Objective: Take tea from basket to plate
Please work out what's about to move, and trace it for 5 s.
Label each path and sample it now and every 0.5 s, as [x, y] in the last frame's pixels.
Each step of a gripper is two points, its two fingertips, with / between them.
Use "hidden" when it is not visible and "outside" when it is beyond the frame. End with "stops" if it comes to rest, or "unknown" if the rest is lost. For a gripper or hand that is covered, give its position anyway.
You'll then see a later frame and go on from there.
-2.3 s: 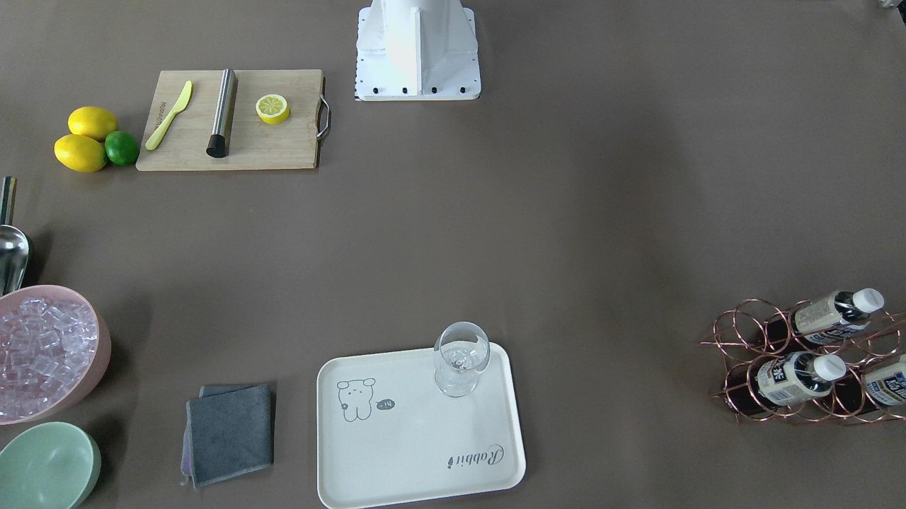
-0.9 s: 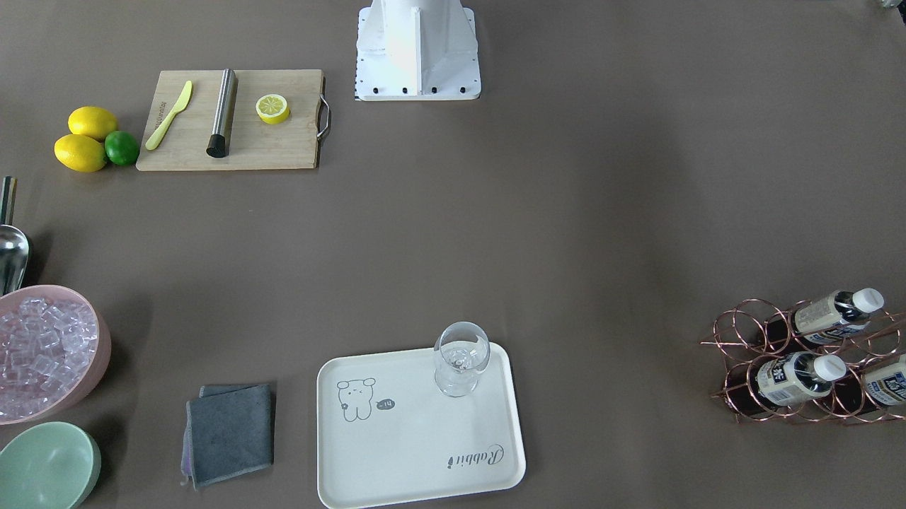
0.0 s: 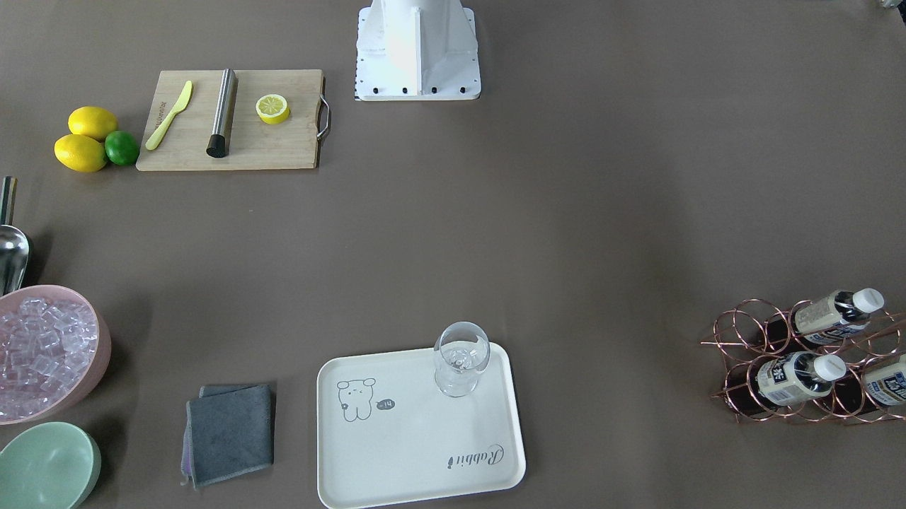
copper wire basket: [820, 361] [820, 361] [820, 361] [820, 361] [820, 361] [820, 361] [820, 361] [820, 361] [820, 356] [821, 347] [782, 308]
tea bottle with white cap: [784, 380] [784, 380] [784, 380] [784, 380] [784, 380] [784, 380] [784, 380] [784, 380] [784, 377] [784, 369] [747, 336]
tea bottle with white cap: [821, 320] [821, 320] [821, 320] [821, 320] [821, 320] [821, 320] [821, 320] [821, 320] [822, 316] [825, 307] [788, 269]
tea bottle with white cap: [886, 385] [886, 385] [886, 385] [886, 385] [886, 385] [886, 385] [886, 385] [886, 385] [886, 381] [887, 372] [855, 331]

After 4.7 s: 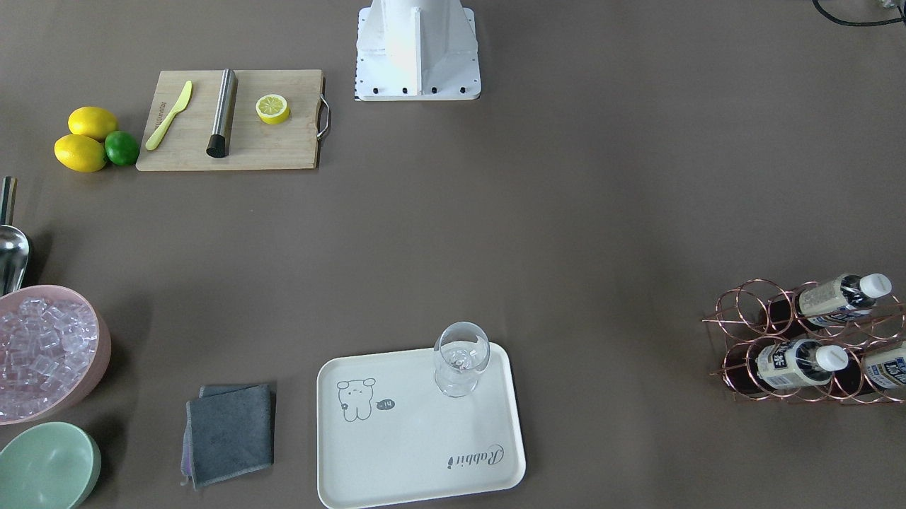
copper wire basket: [821, 342] [748, 277] [675, 216] [604, 189] [534, 161] [496, 157] [461, 154] [449, 152] [437, 150] [426, 150] [424, 175]
tea bottle with white cap: [784, 365] [714, 310] [643, 257] [567, 228] [490, 200] [452, 194] [417, 191] [406, 189] [394, 187] [383, 187] [380, 209]
tea bottle with white cap: [827, 303] [753, 239] [681, 180] [610, 156] [539, 133] [500, 131] [464, 131] [452, 131] [440, 131] [429, 132] [424, 154]
tea bottle with white cap: [888, 368] [825, 297] [761, 232] [685, 208] [609, 184] [569, 179] [532, 175] [517, 173] [503, 171] [490, 171] [486, 193]
robot's left gripper: outside [896, 218]/[905, 234] [795, 159]/[805, 175] [658, 108]/[666, 123] [566, 80]/[572, 95] [520, 61]/[526, 75] [476, 61]/[481, 74] [447, 65]/[452, 78] [436, 66]/[441, 78] [428, 84]/[431, 96] [425, 98]/[429, 110]

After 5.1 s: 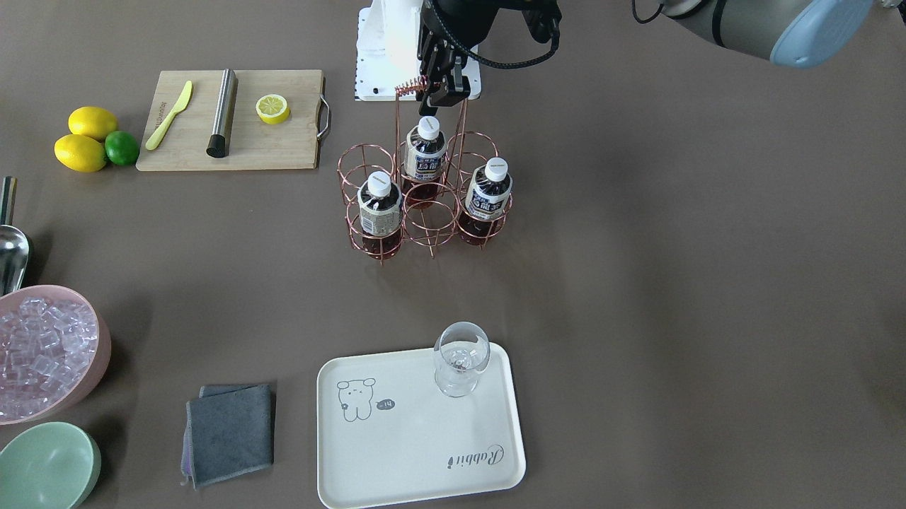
robot's left gripper: [423, 103]/[427, 115] [422, 117]/[425, 129] [421, 121]/[424, 133] [418, 128]/[421, 139] [418, 127]/[421, 139] stops
robot's right gripper: outside outside outside outside outside outside outside outside outside [110, 178]/[45, 231] [287, 170]/[242, 225]

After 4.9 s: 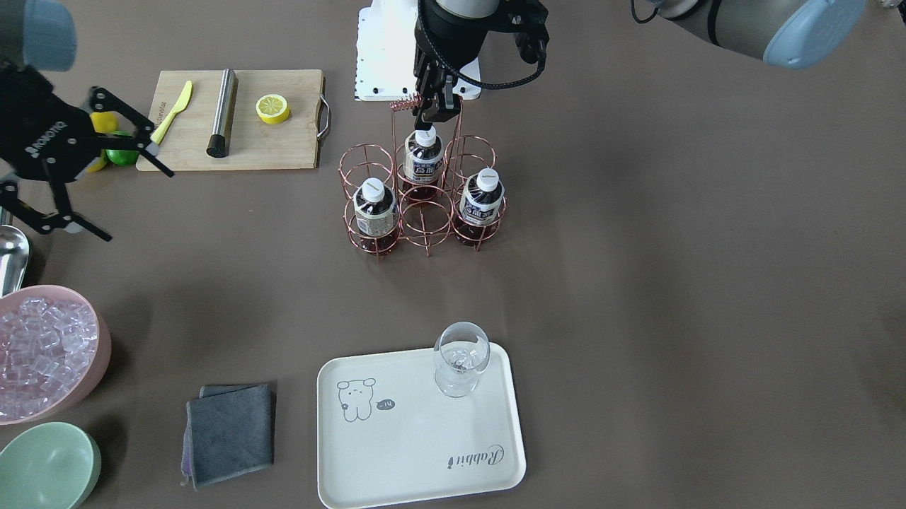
tea bottle with white cap: [374, 215] [374, 215] [374, 215] [374, 215] [374, 215] [373, 214] [372, 213] [370, 210] [368, 199] [365, 189] [346, 198]
robot's right gripper: [244, 175]/[194, 232] [364, 153]/[330, 205] [383, 156]/[354, 202] [384, 158]/[357, 202] [383, 168]/[359, 205] [383, 177]/[362, 209] [380, 187]/[368, 205] [379, 178]/[368, 195] [381, 154]/[371, 171] [361, 144]/[350, 163] [341, 138]/[328, 158]

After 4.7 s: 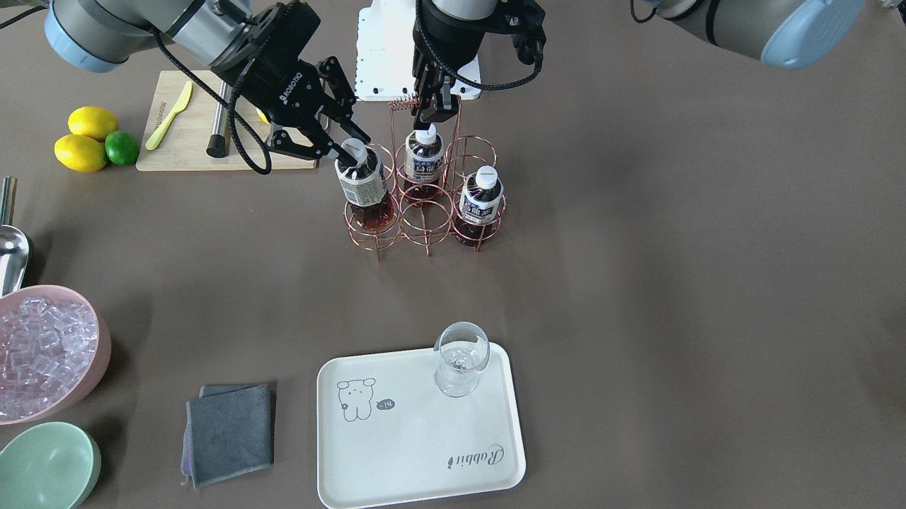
copper wire basket: [422, 187] [422, 187] [422, 187] [422, 187] [422, 187] [421, 187] [416, 193] [430, 198] [451, 204] [511, 213] [578, 223]
tea bottle with white cap: [364, 184] [330, 211] [302, 241] [321, 303] [340, 366] [357, 419] [364, 415] stops
tea bottle with white cap: [422, 163] [422, 163] [422, 163] [422, 163] [422, 163] [421, 163] [418, 168] [433, 174] [452, 180] [512, 188] [578, 196]
tea bottle with white cap: [480, 205] [480, 205] [480, 205] [480, 205] [480, 205] [480, 206] [476, 214] [494, 220] [517, 226] [578, 238] [644, 252]
robot's left gripper: [417, 120]/[419, 132] [417, 120]/[420, 132] [417, 121]/[420, 132] [415, 120]/[417, 132] [415, 119]/[418, 130] [416, 119]/[419, 130] [427, 121]/[430, 132] [456, 124]/[460, 136] [503, 129]/[507, 142] [581, 138]/[585, 151] [677, 153]/[681, 166]
robot's right gripper: [350, 141]/[338, 161] [328, 142]/[312, 164] [291, 216]/[269, 239] [289, 330]/[263, 353] [317, 400]/[292, 423] [364, 408]/[341, 427] [370, 401]/[349, 419] [370, 399]/[350, 417] [373, 387]/[337, 418] [365, 371]/[305, 422] [317, 375]/[246, 432]

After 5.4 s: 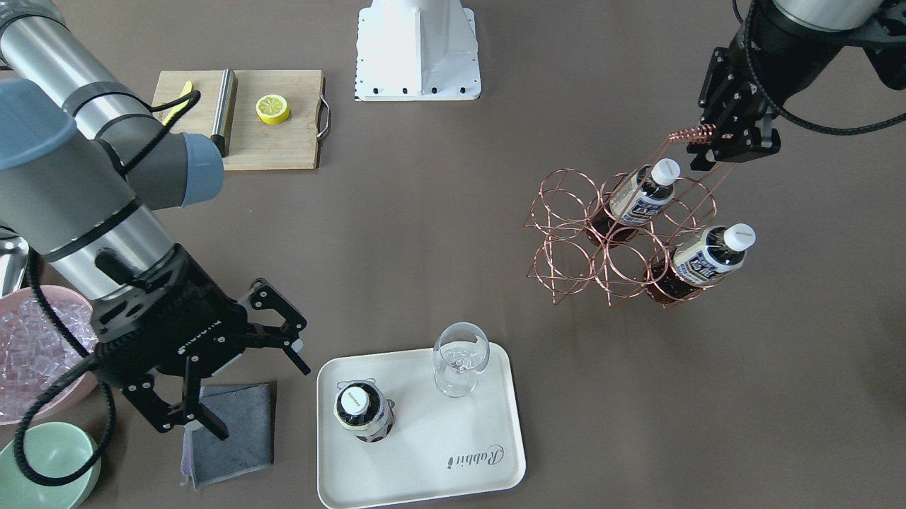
copper wire basket: [633, 230] [695, 242] [747, 260] [782, 291] [818, 322] [834, 340] [842, 351] [849, 362] [853, 359] [845, 361] [836, 362]
tea bottle with white cap: [633, 202] [699, 214] [754, 233] [791, 262] [829, 292] [847, 308] [856, 319] [865, 329] [869, 327] [860, 329] [850, 331]
tea bottle with white cap: [699, 263] [763, 278] [815, 299] [848, 330] [881, 362] [894, 377] [897, 386] [900, 394] [900, 392] [895, 393] [888, 394]
robot's left gripper: [748, 160]/[752, 174] [821, 174]/[824, 188] [882, 199]/[887, 214] outside outside outside outside outside outside outside outside
robot's right gripper: [258, 343]/[176, 403] [166, 277]/[78, 323] [45, 244]/outside outside outside outside outside stops

